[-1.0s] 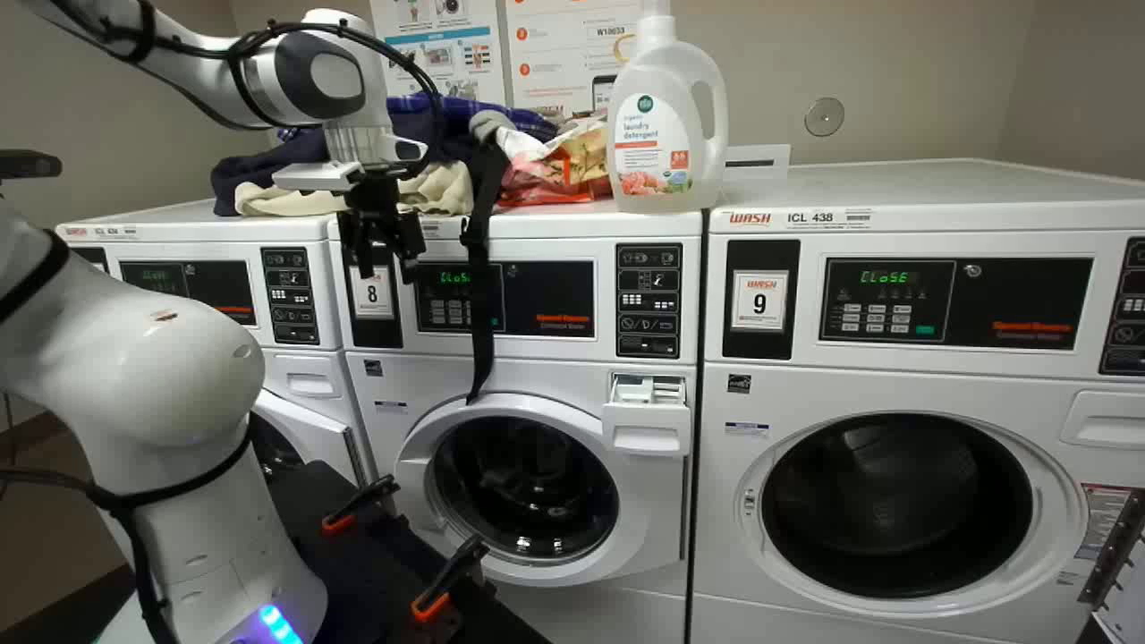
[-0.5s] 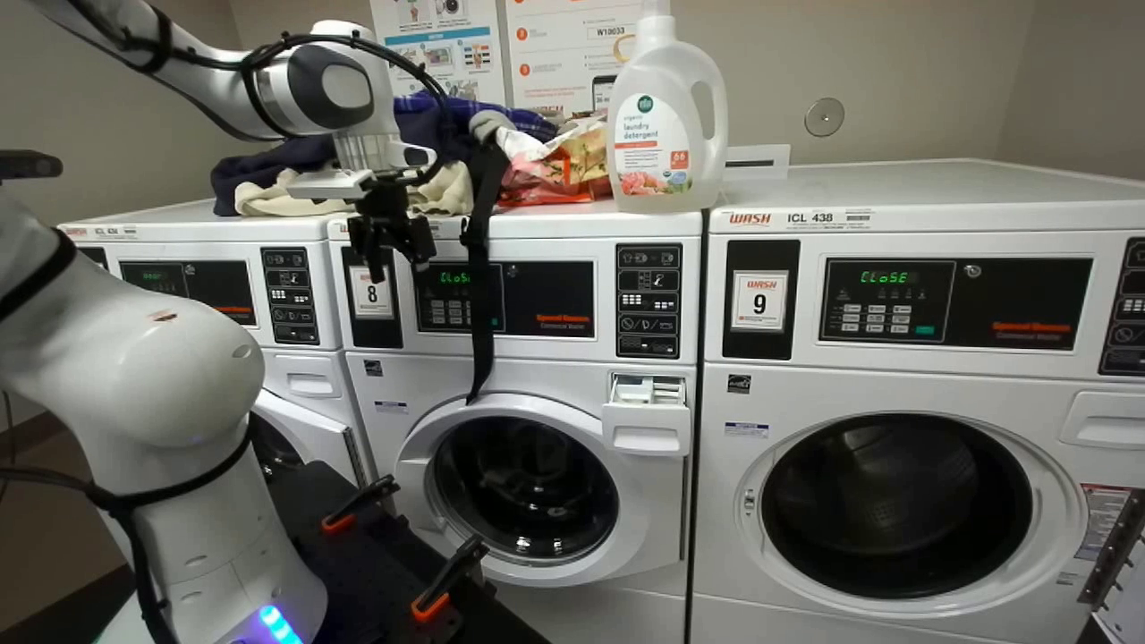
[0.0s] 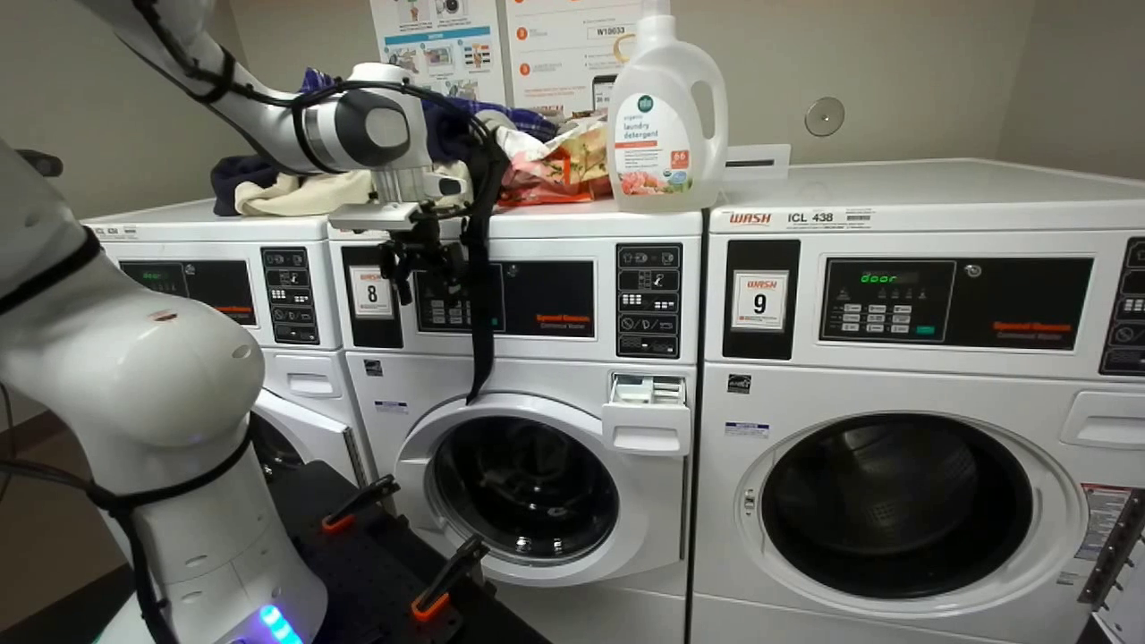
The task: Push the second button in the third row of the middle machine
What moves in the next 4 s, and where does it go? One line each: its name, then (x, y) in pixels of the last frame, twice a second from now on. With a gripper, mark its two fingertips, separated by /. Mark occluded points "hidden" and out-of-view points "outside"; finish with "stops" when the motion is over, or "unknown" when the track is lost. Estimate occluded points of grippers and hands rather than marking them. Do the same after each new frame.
gripper: (452, 306)/(410, 303) (466, 314)/(418, 311) (445, 330)/(420, 329) (432, 329)/(430, 329) (447, 334)/(445, 335) (454, 328)/(451, 329) (458, 323)/(456, 323) (457, 323)/(455, 323) (445, 318)/(443, 318)

